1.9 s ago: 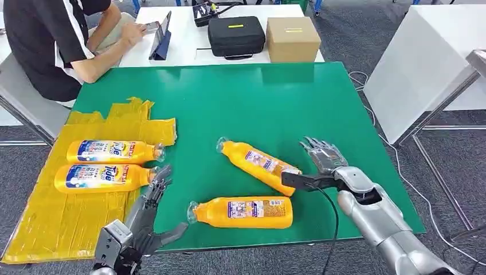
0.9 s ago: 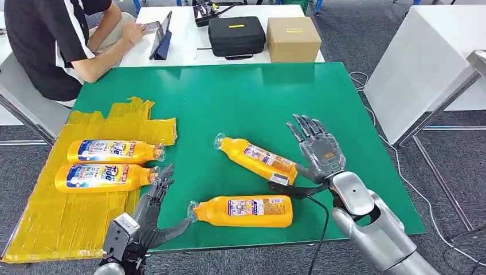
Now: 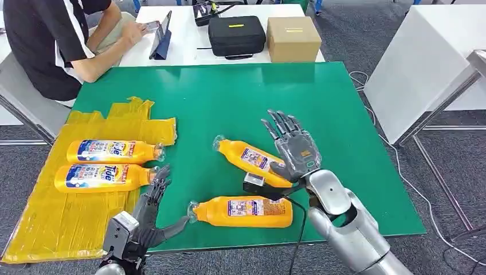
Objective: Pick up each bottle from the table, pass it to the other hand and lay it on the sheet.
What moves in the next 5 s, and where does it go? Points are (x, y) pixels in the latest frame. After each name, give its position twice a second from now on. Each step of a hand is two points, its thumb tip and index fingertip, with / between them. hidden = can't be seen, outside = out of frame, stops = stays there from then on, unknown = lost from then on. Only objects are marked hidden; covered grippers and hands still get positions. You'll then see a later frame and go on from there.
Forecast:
orange detergent bottle: (256, 162) (256, 161) (257, 156) (257, 155) (258, 154) (260, 154) (261, 152) (259, 146) (249, 127) (240, 129) (213, 142)
orange detergent bottle: (114, 152) (114, 152) (114, 152) (114, 152) (115, 145) (118, 120) (130, 78) (161, 49) stops
orange detergent bottle: (106, 178) (106, 178) (106, 178) (106, 178) (108, 172) (115, 144) (133, 97) (169, 62) stops
left robot hand: (189, 217)/(169, 166) (190, 215)/(169, 164) (191, 212)/(171, 161) (191, 212)/(172, 162) (195, 206)/(175, 159) (197, 204)/(178, 157) (197, 203)/(180, 156) (196, 203)/(180, 154) (200, 204)/(184, 152) (211, 201)/(194, 148) (219, 197)/(198, 148)
right robot hand: (271, 165)/(262, 120) (256, 168)/(253, 125) (254, 173)/(264, 134) (256, 176)/(266, 137) (260, 171)/(270, 141) (264, 168)/(274, 143) (266, 166)/(277, 144) (264, 164)/(277, 138) (253, 160)/(268, 123) (238, 163)/(258, 127) (215, 175)/(230, 135)
person's right hand: (142, 26)/(150, 30) (143, 25)/(151, 30) (142, 25)/(150, 30) (124, 41)/(132, 47) (116, 102)/(120, 118) (112, 110)/(115, 129) (120, 77)/(126, 93) (155, 61)/(171, 80) (154, 55)/(166, 76) (155, 55)/(167, 78) (154, 59)/(166, 80)

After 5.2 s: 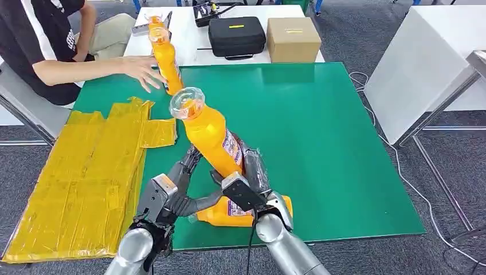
orange detergent bottle: (214, 141) (201, 146) (192, 147) (185, 145) (185, 151) (188, 157) (189, 159) (191, 158) (193, 158) (162, 165) (114, 179)
left robot hand: (222, 193)/(200, 144) (219, 177)/(204, 135) (219, 166)/(206, 126) (215, 163)/(202, 123) (213, 168)/(199, 129) (209, 168)/(194, 130) (208, 166)/(191, 128) (209, 163)/(197, 134) (212, 163)/(202, 134) (181, 172)/(166, 139) (136, 198)/(129, 155)
right robot hand: (213, 174)/(231, 133) (207, 180)/(219, 137) (203, 180)/(211, 137) (198, 177)/(203, 134) (196, 180)/(203, 139) (199, 186)/(205, 148) (199, 187)/(206, 151) (200, 187)/(207, 151) (202, 187)/(208, 150) (205, 194)/(212, 147) (235, 198)/(250, 150)
person's right hand: (155, 59)/(166, 81) (156, 63)/(167, 82) (158, 65)/(167, 81) (151, 57)/(159, 72) (130, 25)/(135, 32) (141, 24)/(147, 31) stops

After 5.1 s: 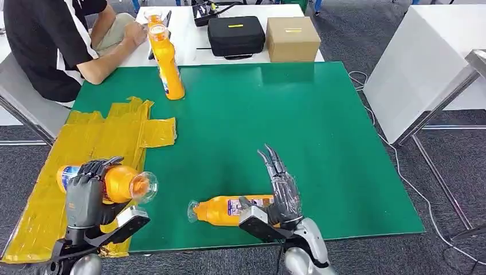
orange detergent bottle: (105, 182) (131, 175) (151, 154) (134, 149) (132, 147) (142, 146) (147, 145) stops
left robot hand: (128, 204)/(122, 158) (148, 196)/(156, 157) (165, 172)/(172, 138) (150, 163)/(154, 132) (148, 156)/(139, 129) (144, 139)/(126, 115) (143, 130)/(118, 103) (149, 131)/(118, 92) (156, 131)/(122, 87) (162, 131)/(132, 88) (166, 130)/(137, 88)
right robot hand: (241, 199)/(258, 150) (243, 204)/(260, 153) (238, 212)/(245, 160) (234, 214)/(239, 160) (232, 208)/(235, 157) (236, 207)/(236, 157) (240, 209)/(236, 161) (245, 217)/(235, 171) (243, 215)/(230, 169) (228, 213)/(213, 166) (224, 223)/(207, 175)

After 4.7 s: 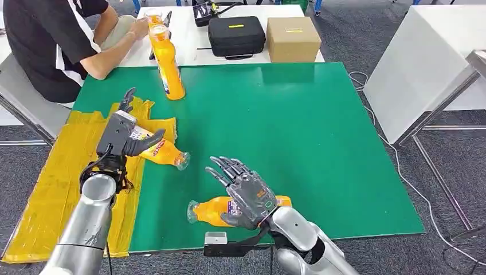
orange detergent bottle: (147, 144) (147, 144) (147, 144) (147, 144) (134, 104) (123, 62) (132, 57) stops
orange detergent bottle: (242, 211) (242, 211) (242, 211) (242, 211) (243, 210) (243, 208) (243, 207) (241, 202) (240, 192) (246, 175) (246, 163)
left robot hand: (164, 131)/(135, 88) (167, 130)/(139, 89) (168, 130)/(139, 88) (167, 131)/(138, 89) (167, 133)/(139, 92) (167, 135)/(139, 95) (168, 135)/(140, 97) (170, 133)/(141, 95) (168, 135)/(137, 97) (158, 154)/(135, 114) (162, 165)/(148, 129)
right robot hand: (222, 217)/(206, 169) (225, 227)/(208, 180) (229, 232)/(214, 188) (237, 237)/(223, 193) (251, 232)/(242, 188) (264, 226)/(259, 182) (265, 225)/(261, 186) (263, 220)/(260, 186) (263, 214)/(263, 177) (265, 201)/(274, 163) (263, 192)/(275, 153)
person's right hand: (144, 19)/(150, 24) (143, 16)/(150, 22) (123, 27)/(130, 35) (125, 86)/(116, 105) (120, 86)/(123, 104) (116, 71)/(130, 85) (128, 58)/(130, 70) (139, 28)/(147, 35) (142, 29)/(150, 34) (141, 26)/(149, 31) (141, 25)/(148, 30)

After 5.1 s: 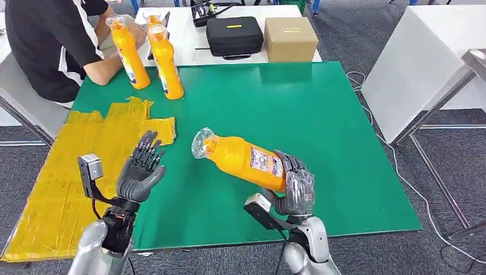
orange detergent bottle: (245, 161) (223, 163) (201, 164) (185, 164) (173, 162) (163, 160) (161, 159) (157, 154) (147, 147) (137, 149) (134, 153)
left robot hand: (163, 167)/(151, 131) (176, 171)/(164, 133) (189, 175)/(178, 134) (189, 173)/(178, 132) (181, 167)/(168, 128) (174, 161)/(161, 126) (174, 159)/(162, 131) (172, 152)/(159, 130) (165, 148)/(141, 127) (156, 160)/(131, 133) (148, 171)/(145, 134)
right robot hand: (262, 190)/(275, 151) (243, 190)/(253, 151) (224, 191)/(232, 152) (209, 190)/(215, 152) (196, 190)/(202, 151) (186, 190)/(191, 151) (185, 189)/(190, 150) (190, 189)/(196, 144) (217, 185)/(235, 133) (247, 182)/(277, 130) (246, 187)/(268, 131)

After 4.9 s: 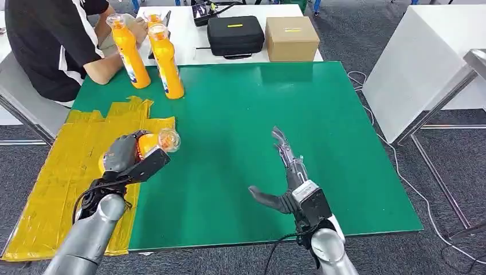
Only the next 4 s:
orange detergent bottle: (135, 151) (131, 161) (128, 166) (127, 161) (127, 160) (125, 162) (124, 164) stops
left robot hand: (148, 169)/(144, 131) (148, 176)/(150, 145) (145, 179)/(151, 150) (145, 175)/(146, 145) (156, 176)/(164, 139) (160, 189)/(170, 138) (154, 212)/(173, 148) (140, 233)/(168, 165) (134, 235)/(162, 167)
right robot hand: (250, 188)/(273, 132) (233, 184)/(248, 126) (224, 186)/(234, 127) (220, 188)/(229, 129) (221, 188)/(233, 131) (235, 187)/(259, 130) (246, 198)/(277, 139) (248, 214)/(279, 153) (246, 220)/(275, 158)
person's right hand: (142, 21)/(149, 24) (142, 18)/(149, 23) (142, 19)/(149, 24) (143, 22)/(150, 26) (143, 21)/(150, 25) (143, 21)/(149, 26) (142, 22)/(149, 27) (142, 23)/(148, 28) (134, 29)/(141, 34)

